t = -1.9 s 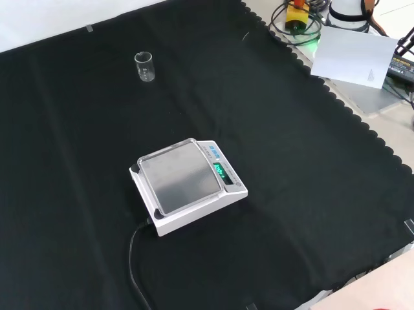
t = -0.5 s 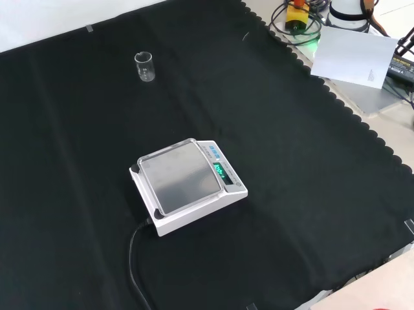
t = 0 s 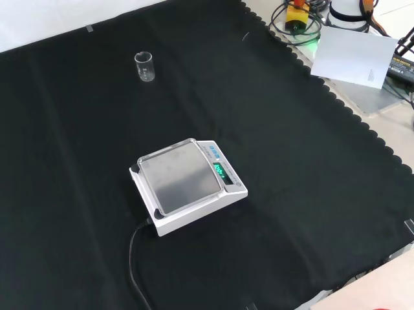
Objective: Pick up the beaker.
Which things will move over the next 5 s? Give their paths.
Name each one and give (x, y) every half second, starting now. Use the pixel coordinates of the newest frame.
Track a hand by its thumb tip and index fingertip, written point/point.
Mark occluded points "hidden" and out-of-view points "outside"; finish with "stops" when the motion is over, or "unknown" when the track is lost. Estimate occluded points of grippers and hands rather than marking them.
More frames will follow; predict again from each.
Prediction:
white robot hand: outside outside outside outside (179, 17)/(136, 3) (166, 23)/(124, 6) (160, 23)/(118, 8) (159, 30)/(118, 18) (159, 37)/(119, 27) (158, 45)/(119, 37) (156, 51)/(120, 46)

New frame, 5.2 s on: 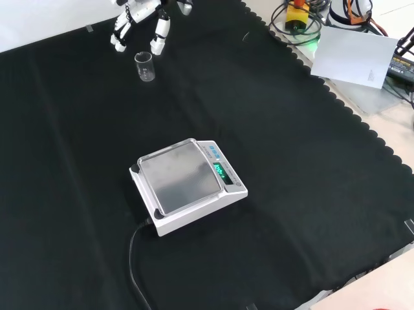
small glass beaker: (145, 67) (145, 67) (145, 67) (145, 67) (145, 67) (145, 67) (145, 67) (144, 66) (143, 64) (142, 61) (142, 59)
white robot hand: (156, 52)/(120, 50) (154, 52)/(118, 49) (160, 57)/(118, 53) (166, 61)/(125, 58) (163, 64)/(122, 61) (160, 67)/(120, 65) (158, 68)/(126, 69) (155, 67)/(128, 69) (154, 65)/(129, 67) (154, 63)/(129, 65) (153, 61)/(130, 63)

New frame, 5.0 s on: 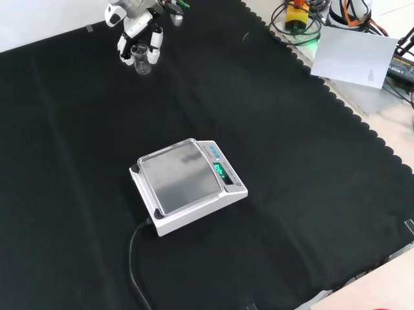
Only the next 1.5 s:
small glass beaker: (142, 59) (143, 41) (144, 24) (145, 14)
white robot hand: (153, 61)/(130, 63) (155, 44)/(131, 45) (158, 26)/(132, 27) (159, 15)/(132, 16)

